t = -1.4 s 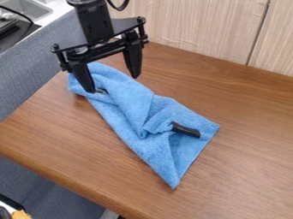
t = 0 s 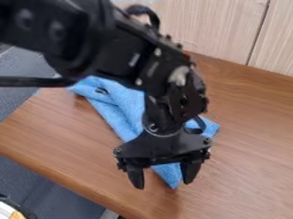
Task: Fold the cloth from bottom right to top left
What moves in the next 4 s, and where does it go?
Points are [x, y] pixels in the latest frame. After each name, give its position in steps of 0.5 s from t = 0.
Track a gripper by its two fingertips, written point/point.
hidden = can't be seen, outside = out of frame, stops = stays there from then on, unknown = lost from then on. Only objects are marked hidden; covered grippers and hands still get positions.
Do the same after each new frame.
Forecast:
blue cloth: [145, 120] [145, 120] [145, 119] [144, 111] [140, 97] [127, 93] [119, 90] [115, 91] [113, 89]
black-handled knife: [152, 115] [152, 115] [153, 116] [153, 108] [151, 94] [136, 87] [121, 83] [112, 84] [110, 85]
black robot gripper: [140, 188]/[187, 183] [158, 187]/[180, 186] [171, 185]/[178, 185] [167, 145]/[174, 144] [157, 82]/[165, 80] [132, 80]/[140, 77] [112, 85]/[118, 82] [105, 92]/[110, 89] [93, 100]/[110, 86]

